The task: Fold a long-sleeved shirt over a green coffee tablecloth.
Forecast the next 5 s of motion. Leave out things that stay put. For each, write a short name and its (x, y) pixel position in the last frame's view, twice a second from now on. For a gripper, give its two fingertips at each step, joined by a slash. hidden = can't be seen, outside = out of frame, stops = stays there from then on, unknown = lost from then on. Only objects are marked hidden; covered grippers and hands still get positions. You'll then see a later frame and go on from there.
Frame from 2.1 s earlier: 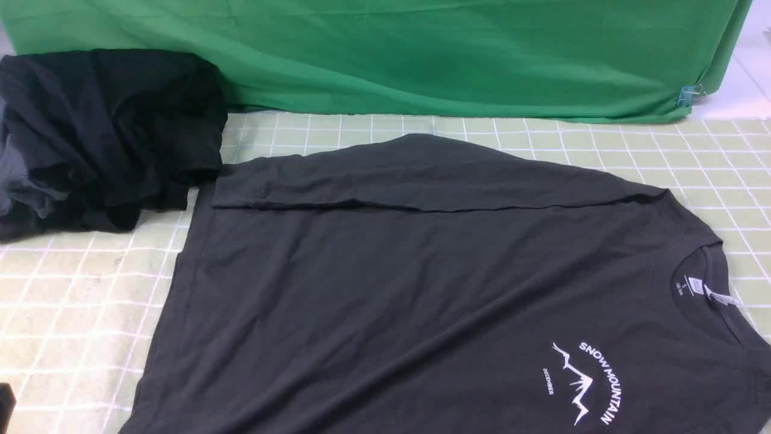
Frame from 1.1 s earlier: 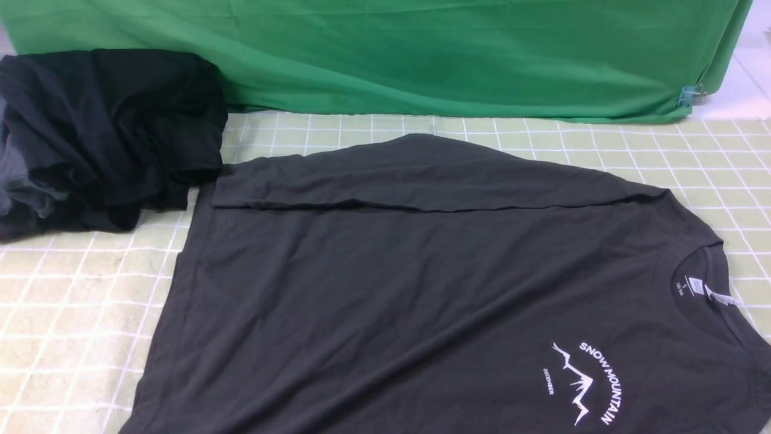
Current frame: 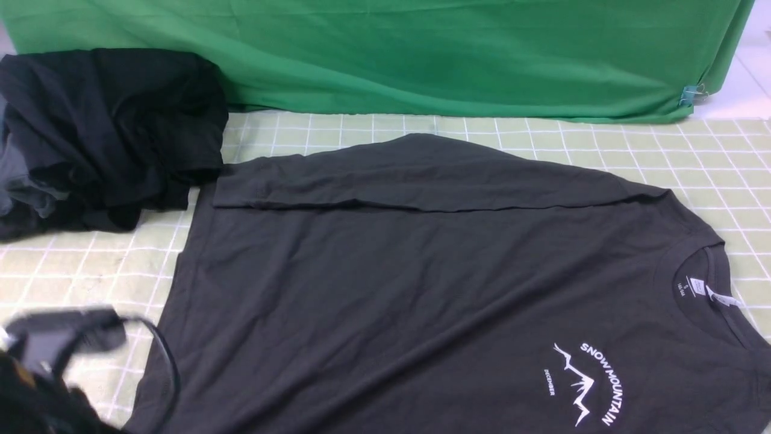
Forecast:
robot's left gripper: outside outside outside outside (147, 216)/(149, 216) (176, 232)/(177, 232) (178, 231)/(179, 231) (179, 241)/(181, 241) (192, 249)/(194, 249) (190, 250)/(191, 250) (129, 249)/(173, 252)
robot's right gripper: outside (753, 272)/(755, 272) (727, 265)/(729, 265) (727, 265)/(730, 265) (709, 328)/(712, 328) outside outside outside outside outside outside

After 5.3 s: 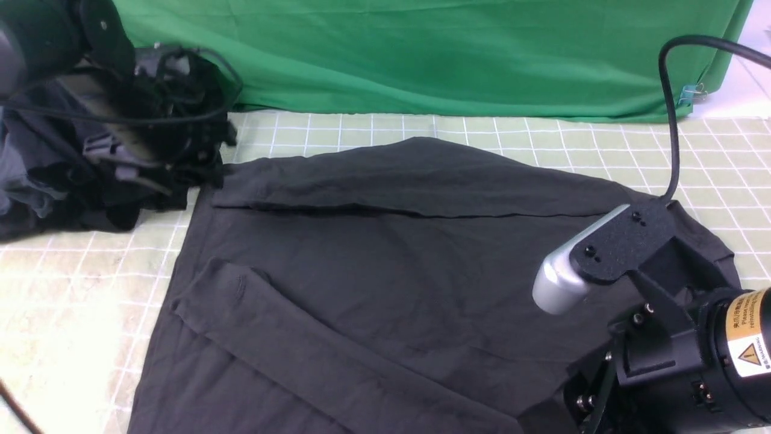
robot's left gripper: (179, 185)/(219, 181) (212, 188)/(243, 185) (240, 197)/(242, 197) (229, 154)/(231, 154) (173, 266)/(175, 266) (154, 348)/(160, 347) (133, 320)/(187, 317) (251, 335)/(252, 335) (257, 345)/(257, 345) stops
robot's right gripper: (515, 417)/(562, 384) (520, 413)/(566, 379) (524, 409)/(570, 374) (572, 326)/(626, 299) (626, 275)/(685, 257) (632, 247)/(691, 230) (595, 127)/(641, 117) (463, 150)/(495, 138) (440, 192)/(458, 183) (453, 175)/(454, 175) (466, 170)/(470, 168)

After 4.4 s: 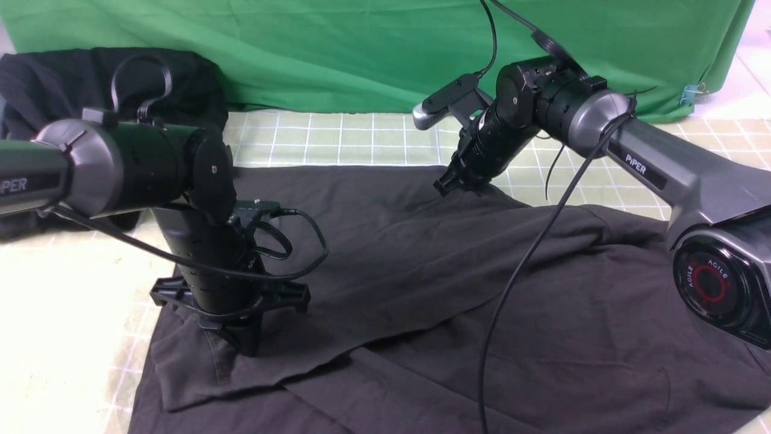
robot's left gripper: (256, 348)/(256, 348) (256, 348)/(256, 348) (256, 348)/(256, 348) (256, 349)/(256, 349) (257, 346)/(258, 346) (264, 282)/(264, 282) (123, 409)/(123, 409) outside outside outside outside
robot's right gripper: (453, 180)/(455, 179) (470, 172)/(471, 172) (444, 177)/(465, 171) (454, 181)/(456, 180) (469, 161)/(471, 161) (491, 109)/(524, 96) (627, 53)/(630, 52) (665, 277)/(667, 277) (696, 310)/(698, 309) outside outside

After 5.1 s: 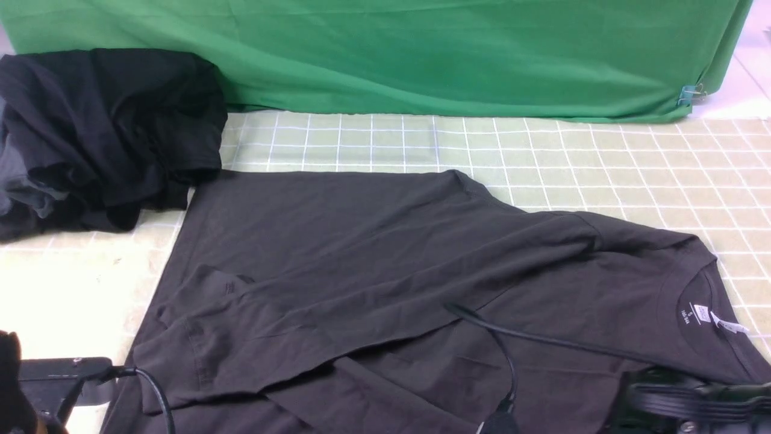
dark grey long-sleeved shirt: (422, 329) (424, 313) (427, 297) (426, 284) (422, 273) (418, 264) (414, 264) (409, 264) stops
robot's left gripper: outside outside (100, 311)/(104, 311) (157, 176)/(160, 176) (178, 170)/(181, 170) (140, 128)/(175, 126) (224, 186)/(224, 186) (200, 318)/(200, 318) (189, 314)/(190, 314) stops
robot's right gripper: outside outside (597, 322)/(600, 319) (532, 189)/(535, 186) (485, 182)/(489, 178) (473, 155)/(493, 141) (633, 147)/(633, 147) (687, 255)/(714, 255) (663, 269)/(690, 271) (669, 286)/(673, 286) (685, 251)/(687, 251)

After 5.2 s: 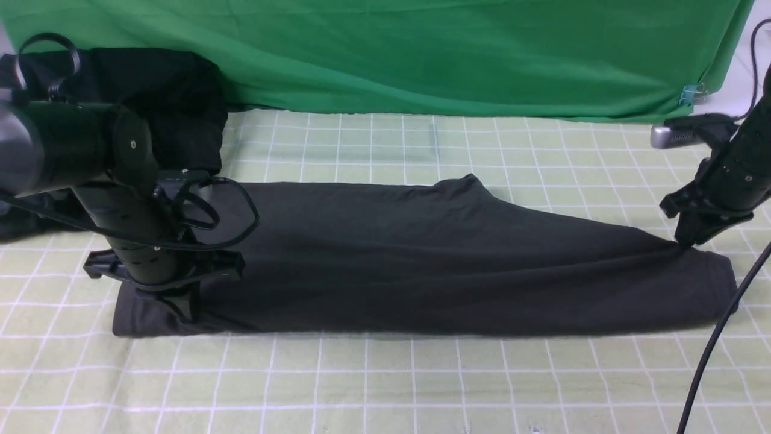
dark grey long-sleeved shirt: (406, 262) (406, 264) (406, 264) (406, 264) (408, 266) (408, 266) (445, 267) (465, 265) (413, 259) (371, 260) (365, 265)
robot's left gripper: (192, 314)/(192, 314) (186, 273)/(186, 273) (178, 316)/(178, 316) (171, 325)/(171, 325) (167, 317)/(167, 317) (162, 286)/(163, 286) (160, 291)/(160, 290) (150, 271)/(151, 271) (145, 269)/(145, 269) (79, 255)/(79, 254) (93, 252)/(93, 252)
robot's right gripper: (677, 240)/(690, 239) (720, 172)/(736, 171) (722, 301)/(760, 306) (714, 321)/(718, 322) (726, 305)/outside (693, 273)/(748, 281) (718, 291)/(723, 292) (760, 202)/(765, 203) (471, 130)/(475, 131) (265, 192)/(269, 193) (211, 196)/(254, 198)

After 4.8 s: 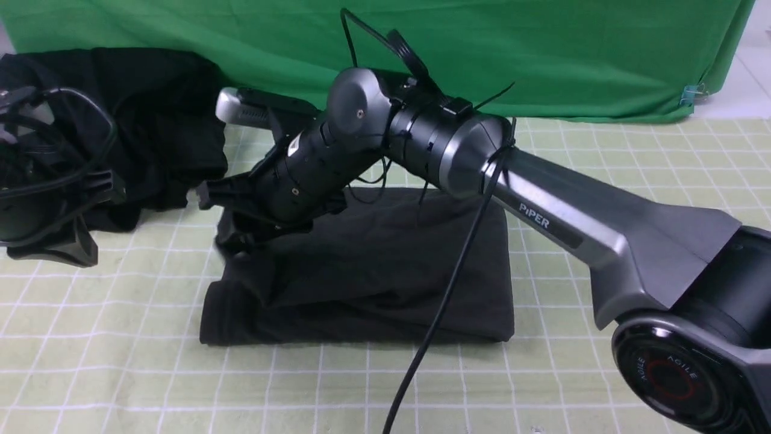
robot's left gripper: (86, 253)/(87, 253) (152, 235)/(153, 235) (217, 264)/(252, 256) (235, 273)/(238, 273) (205, 261)/(209, 261) (166, 223)/(210, 219) (256, 238)/(258, 238) (246, 286)/(246, 286) (181, 165)/(181, 165) outside outside
robot's right gripper: (210, 219)/(237, 224) (378, 88)/(384, 88) (519, 186)/(519, 186) (518, 178)/(518, 178) (518, 181)/(519, 181) (516, 183)/(517, 183) (472, 226)/(473, 226) (483, 339)/(484, 339) (606, 120)/(607, 120) outside outside

